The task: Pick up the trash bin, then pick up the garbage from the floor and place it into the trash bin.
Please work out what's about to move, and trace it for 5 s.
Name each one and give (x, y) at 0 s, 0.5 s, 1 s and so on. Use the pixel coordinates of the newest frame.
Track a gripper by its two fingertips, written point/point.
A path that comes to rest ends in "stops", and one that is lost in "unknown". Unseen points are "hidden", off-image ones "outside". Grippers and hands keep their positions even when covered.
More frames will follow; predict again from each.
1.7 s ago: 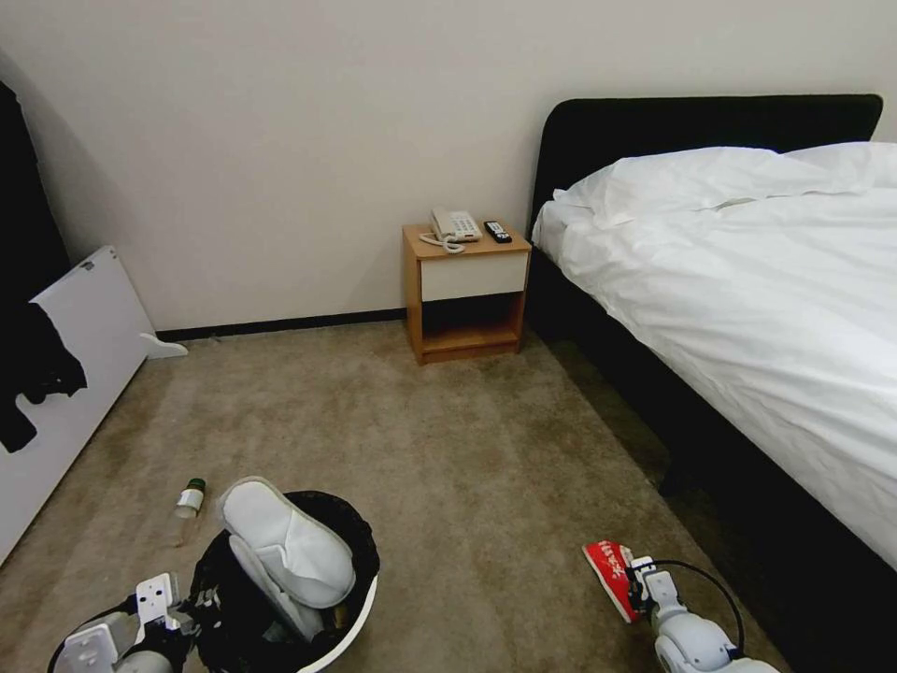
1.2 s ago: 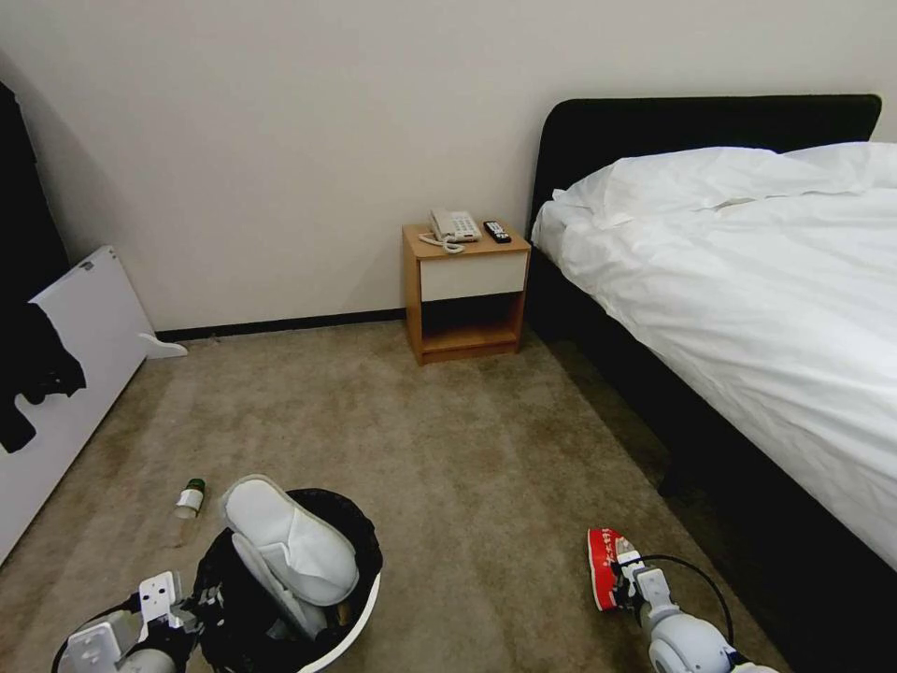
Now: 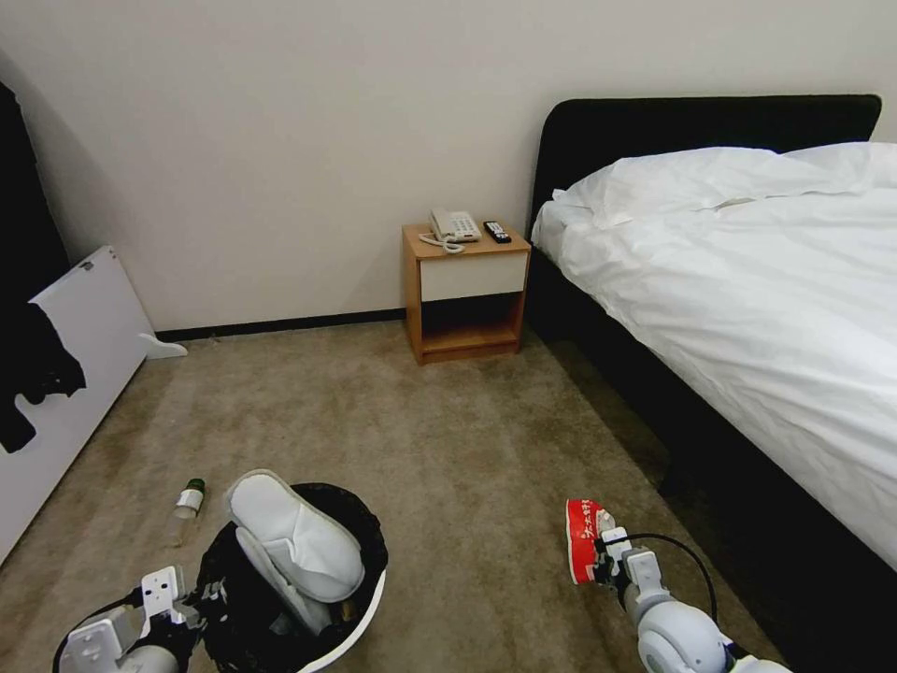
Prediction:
white trash bin with black liner: (293, 583) (293, 584) (293, 585) (292, 586) (290, 594) (298, 586) (305, 578) (310, 568) (306, 549) (306, 544) (304, 541)
crushed red paper cup: (590, 540) (589, 537) (589, 534) (591, 534) (614, 522) (576, 457) (538, 392) (487, 341) (384, 341) (314, 407) (304, 472)
white slipper: (294, 536) (294, 537) (294, 538) (293, 540) (293, 548) (301, 540) (309, 531) (315, 520) (312, 500) (309, 493) (305, 494)
white slipper: (283, 579) (282, 580) (282, 580) (282, 582) (282, 592) (289, 583) (296, 575) (301, 564) (298, 544) (296, 538) (291, 536)
robot's left gripper: (223, 574)/(225, 573) (222, 574)/(224, 573) (223, 576)/(224, 575) (222, 577)/(224, 576) (222, 585)/(224, 584) (227, 580)/(228, 579) (235, 574)/(237, 574) (242, 556)/(244, 555) (234, 530)/(236, 530) (232, 528)/(233, 527) (233, 523)/(234, 523)
robot's right gripper: (600, 544)/(600, 544) (596, 540)/(596, 541) (599, 538)/(599, 538) (601, 539)/(601, 539) (626, 527)/(626, 527) (607, 474)/(606, 474) (577, 423)/(576, 423) (515, 346)/(514, 346) (405, 348)/(404, 348) (338, 407)/(337, 408) (332, 470)/(331, 470)

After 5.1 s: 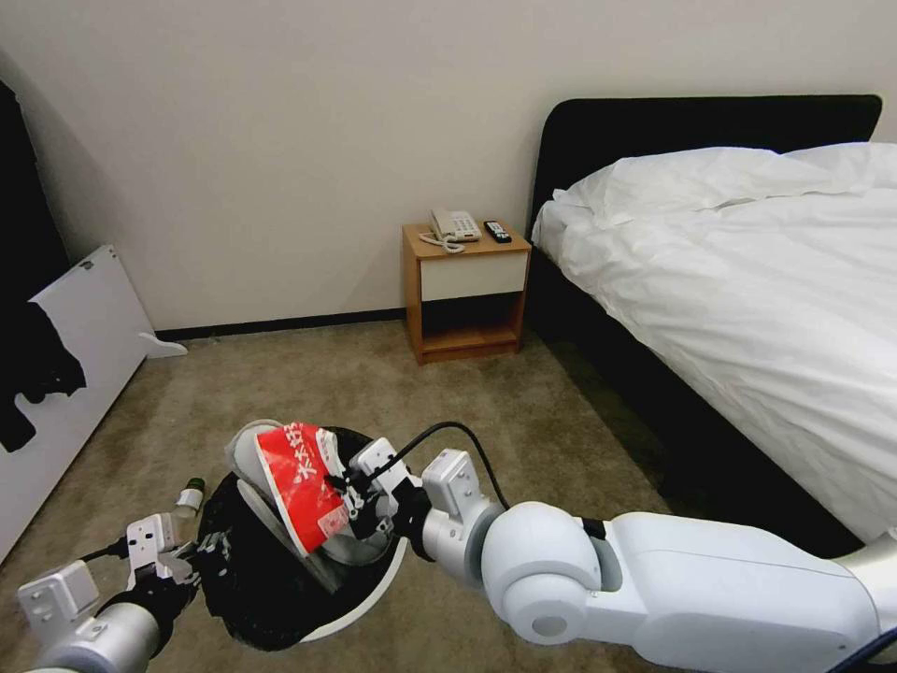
white trash bin with black liner: (304, 540) (305, 537) (307, 537) (308, 539) (304, 547) (300, 555) (287, 566) (273, 583) stops
crushed red paper cup: (303, 485) (301, 511) (300, 528) (299, 541) (300, 550) (301, 558) (289, 568) (275, 587) stops
clear plastic bottle with green cap: (185, 512) (185, 512) (185, 512) (185, 512) (185, 512) (185, 512) (185, 512) (185, 512) (194, 507) (255, 482) (342, 456)
white slipper: (304, 495) (304, 506) (306, 515) (308, 523) (307, 531) (306, 538) (294, 548) (279, 566) stops
white slipper: (290, 536) (289, 541) (287, 547) (285, 554) (283, 561) (280, 569) (266, 579) (251, 598) stops
robot's left gripper: (233, 523)/(234, 522) (235, 521)/(236, 521) (235, 520)/(237, 519) (236, 522)/(237, 521) (235, 528)/(237, 528) (230, 537)/(232, 536) (218, 545)/(220, 545) (196, 567)/(197, 566) (192, 581)/(194, 581) (194, 576)/(196, 575) (194, 574)/(196, 573)
robot's right gripper: (332, 479)/(332, 479) (333, 505)/(333, 505) (326, 539)/(326, 539) (330, 524)/(317, 535) (360, 480)/(313, 520) (376, 419)/(313, 461) (459, 314)/(396, 327) (686, 220)/(618, 211) (725, 246)/(658, 231) (716, 293)/(639, 293) (706, 352)/(627, 360)

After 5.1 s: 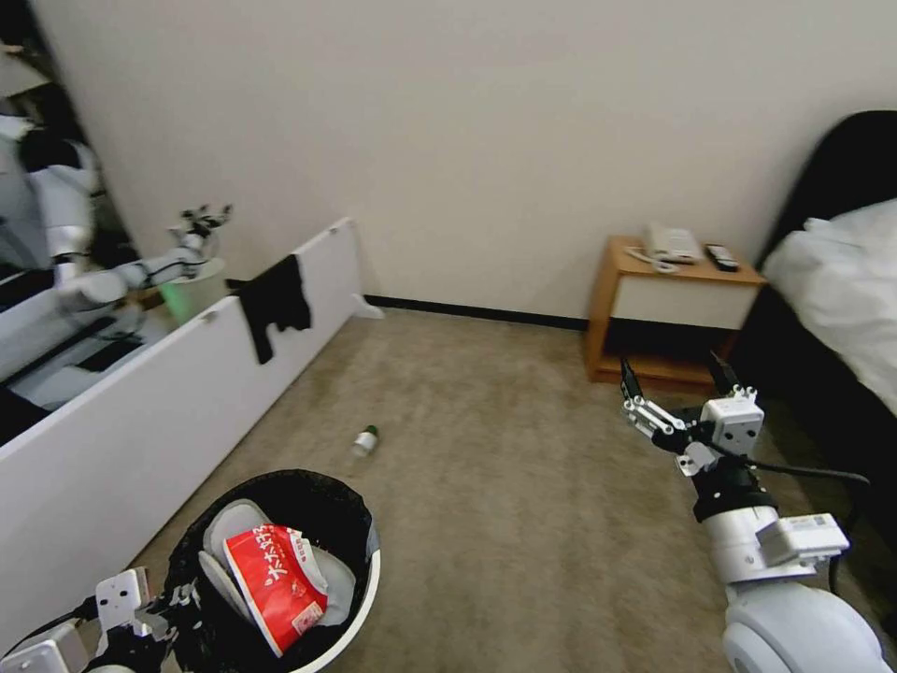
white trash bin with black liner: (275, 582) (274, 583) (274, 585) (273, 587) (272, 589) (271, 587) (275, 591) (284, 603) stops
crushed red paper cup: (276, 586) (276, 588) (275, 589) (274, 591) (273, 593) (272, 591) (277, 596) (284, 609) stops
clear plastic bottle with green cap: (360, 451) (399, 449) (438, 446) (461, 448) (464, 472) (469, 523) (472, 555) (472, 555) (472, 555) (474, 555) (484, 555)
white slipper: (280, 565) (280, 567) (279, 568) (278, 570) (276, 571) (275, 569) (280, 573) (290, 586) stops
white slipper: (251, 600) (250, 601) (250, 602) (248, 603) (247, 604) (247, 603) (252, 608) (259, 620) stops
robot's left gripper: (194, 573)/(196, 573) (191, 569)/(193, 569) (193, 574)/(195, 574) (192, 577)/(194, 576) (189, 577)/(192, 576) (190, 577)/(192, 576) (191, 580)/(193, 579) (211, 598)/(213, 597) (202, 601)/(204, 600) stops
robot's right gripper: (707, 357)/(626, 367) (730, 368)/(644, 377) (734, 365)/(644, 374) (740, 369)/(650, 375) stops

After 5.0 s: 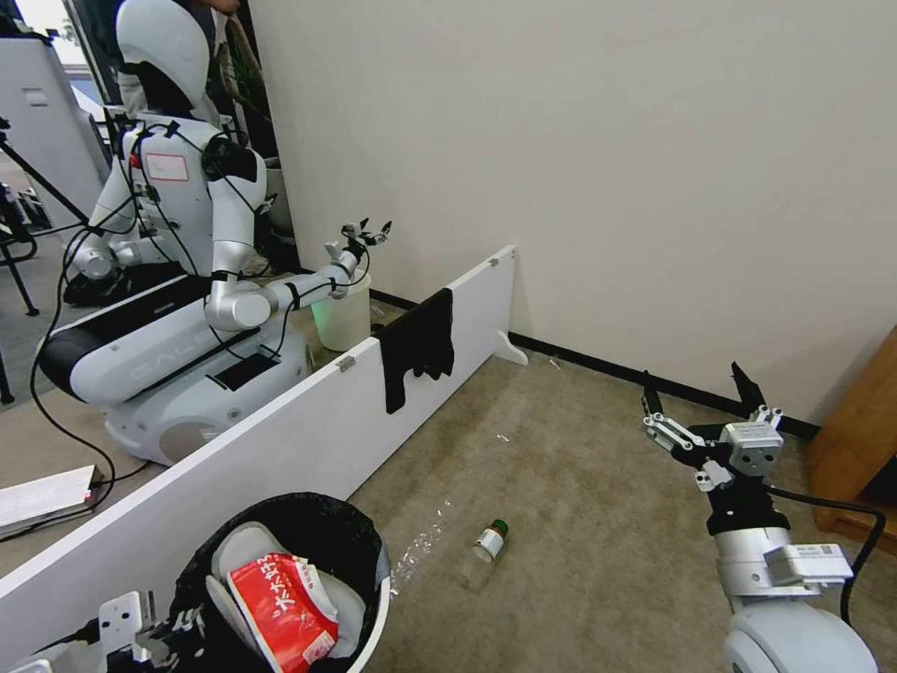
clear plastic bottle with green cap: (484, 555) (491, 556) (498, 557) (498, 557) (499, 558) (503, 572) (503, 572) (503, 572) (503, 572) (503, 572) hidden
robot's right gripper: (737, 372)/(649, 378) (734, 373)/(647, 379) (735, 374)/(648, 379) (734, 374)/(647, 380) (733, 376)/(647, 382) (729, 376)/(644, 382) (653, 446)/(590, 445) (598, 535)/(543, 523) (567, 567)/(516, 552) (512, 568)/(466, 550) (518, 567)/(473, 549)

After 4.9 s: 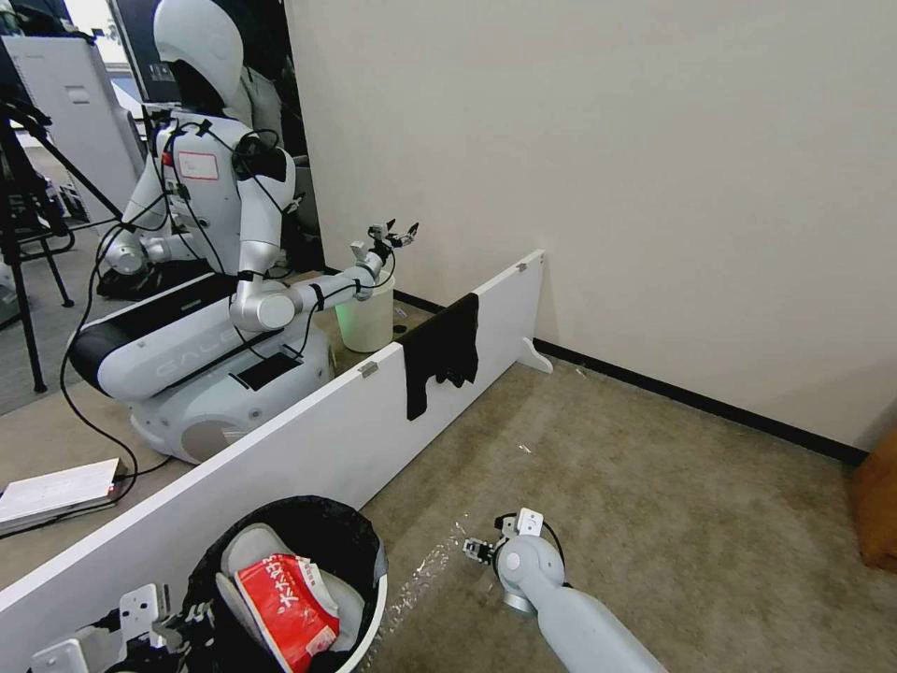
white trash bin with black liner: (285, 606) (286, 606) (287, 606) (290, 606) (297, 607) (312, 581) stops
crushed red paper cup: (287, 613) (288, 613) (289, 613) (292, 613) (299, 613) (314, 590) (318, 588) (317, 586) (315, 582) (313, 583) (311, 590)
clear plastic bottle with green cap: hidden hidden hidden hidden (520, 561) (518, 415) (422, 351) (341, 384) (327, 436) (328, 478) (331, 499)
white slipper: (293, 587) (294, 587) (294, 587) (297, 588) (304, 590) (319, 566) stops
white slipper: (265, 623) (266, 623) (268, 623) (271, 623) (278, 624) (290, 601) (295, 597) stops
robot's left gripper: (212, 596)/(213, 596) (214, 595)/(215, 595) (215, 595)/(216, 594) (216, 594)/(217, 593) (225, 596)/(226, 595) (243, 575)/(244, 574) (244, 567)/(245, 567) (243, 564)/(245, 563) stops
robot's right gripper: (515, 566)/(471, 549) (524, 572)/(480, 555) (517, 572)/(477, 558) (512, 577)/(495, 571) (525, 569)/(512, 566) (552, 448)/(537, 446) (428, 335)/(411, 340) (336, 389)/(317, 401) (324, 451)/(307, 465) (334, 475)/(318, 489) (334, 502)/(319, 516)

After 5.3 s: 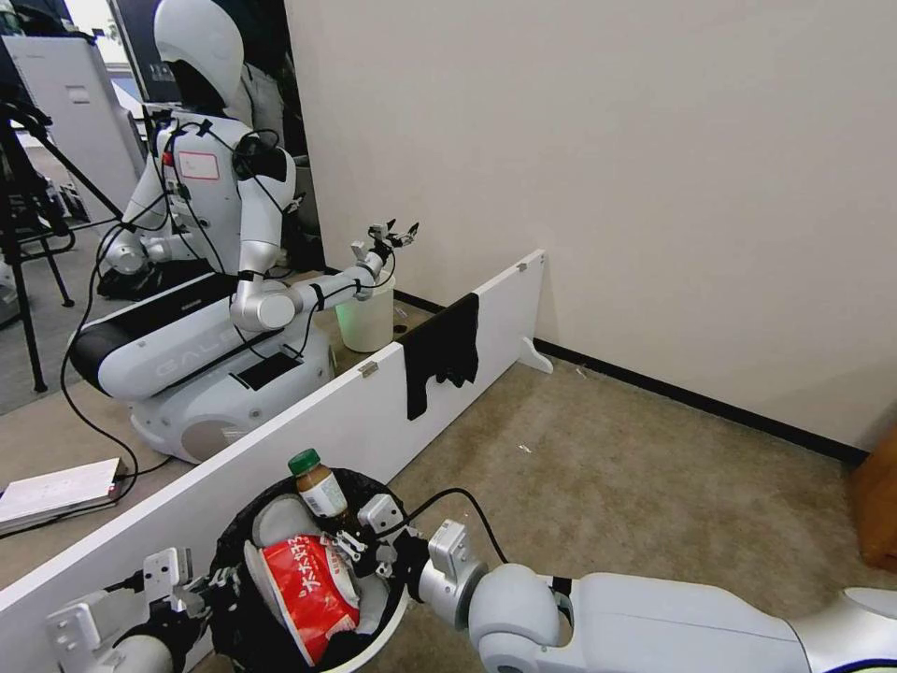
white trash bin with black liner: (310, 578) (313, 573) (311, 576) (309, 580) (306, 585) (303, 589) (306, 595) (310, 601) (314, 605) (320, 603) (322, 602)
crushed red paper cup: (308, 593) (315, 587) (314, 592) (311, 596) (308, 601) (305, 605) (307, 610) (311, 615) (315, 619) (321, 617) (324, 616)
clear plastic bottle with green cap: (331, 508) (348, 526) (350, 530) (348, 535) (345, 540) (341, 544) (344, 551) (348, 558) (353, 563) (360, 562) (363, 559)
white slipper: (318, 562) (320, 557) (317, 560) (315, 564) (312, 568) (309, 573) (311, 577) (314, 582) (318, 586) (324, 584) (327, 583)
white slipper: (290, 594) (293, 589) (291, 592) (287, 597) (284, 601) (281, 606) (283, 611) (287, 616) (291, 619) (297, 618) (300, 617)
robot's left gripper: (241, 558)/(242, 557) (242, 556)/(243, 556) (240, 559)/(241, 558) (236, 562)/(237, 562) (235, 565)/(236, 565) (227, 576)/(228, 575) (227, 587)/(228, 587) (234, 590)/(236, 589) (240, 585)/(242, 585) (249, 582)/(250, 582) (249, 583)/(250, 582)
robot's right gripper: (335, 508)/(320, 522) (355, 492)/(314, 529) (361, 482)/(307, 530) (375, 367)/(312, 396) (416, 312)/(353, 328) (651, 204)/(585, 199) (756, 288)/(667, 294) (736, 377)/(646, 385) (740, 396)/(651, 399) (757, 407)/(666, 409) (762, 409)/(669, 412)

